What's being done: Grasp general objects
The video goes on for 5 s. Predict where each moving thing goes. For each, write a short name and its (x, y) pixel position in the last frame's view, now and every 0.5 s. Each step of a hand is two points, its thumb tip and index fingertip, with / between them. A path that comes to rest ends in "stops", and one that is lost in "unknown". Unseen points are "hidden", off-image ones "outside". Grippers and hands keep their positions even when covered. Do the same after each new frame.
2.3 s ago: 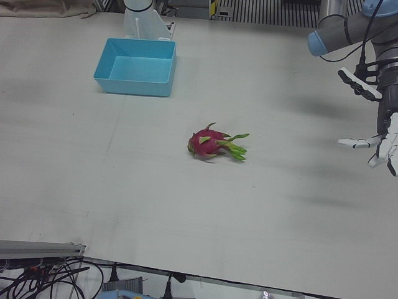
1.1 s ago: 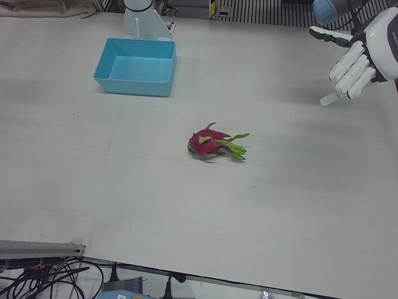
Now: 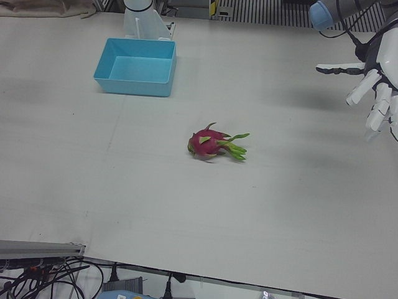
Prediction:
white five-fingered robot hand: (317, 68)/(349, 102) (312, 60)/(333, 84) (308, 52)/(319, 70) (310, 47)/(321, 83) (313, 36)/(335, 64) (316, 21)/(347, 31) (313, 8)/(338, 9) (304, 18)/(315, 36) (296, 23)/(292, 55) (285, 26)/(268, 67) (254, 54)/(229, 95)

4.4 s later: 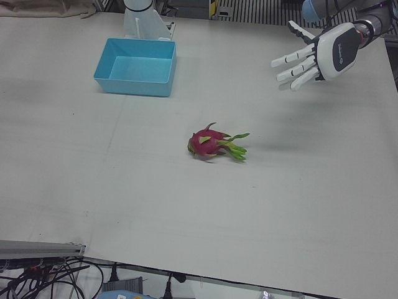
white five-fingered robot hand: (289, 23)/(272, 64) (258, 51)/(234, 92) (227, 79)/(195, 120) (217, 88)/(183, 123) (214, 94)/(179, 124) (211, 99)/(175, 126) (208, 104)/(175, 132) (206, 109)/(180, 142) (206, 111)/(183, 146) (206, 114)/(184, 149) (204, 115)/(184, 151)

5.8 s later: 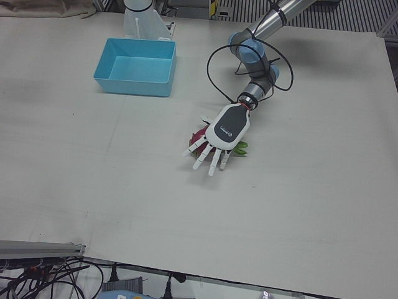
pink dragon fruit with green leaves: (215, 141) (215, 141) (216, 141) (216, 140) (216, 140) (216, 140) (217, 139) (214, 135) (196, 119) (179, 103) (161, 87)
white five-fingered robot hand: (202, 118)/(183, 154) (204, 118)/(186, 153) (206, 119)/(188, 151) (208, 119)/(191, 149) (208, 119)/(193, 152) (209, 120)/(194, 151) (211, 121)/(195, 150) (209, 119)/(193, 146) (191, 102)/(174, 130) (174, 84)/(155, 113) (157, 67)/(137, 97)

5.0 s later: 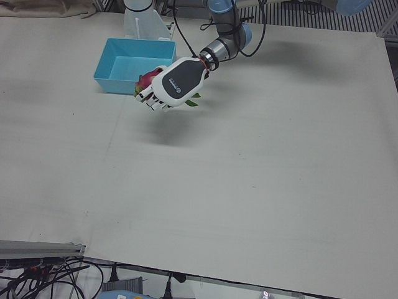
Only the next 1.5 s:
pink dragon fruit with green leaves: (162, 88) (150, 73) (137, 57) (126, 44)
white five-fingered robot hand: (158, 69)/(138, 98) (145, 55)/(125, 79) (133, 41)/(112, 59) (122, 28)/(101, 41)

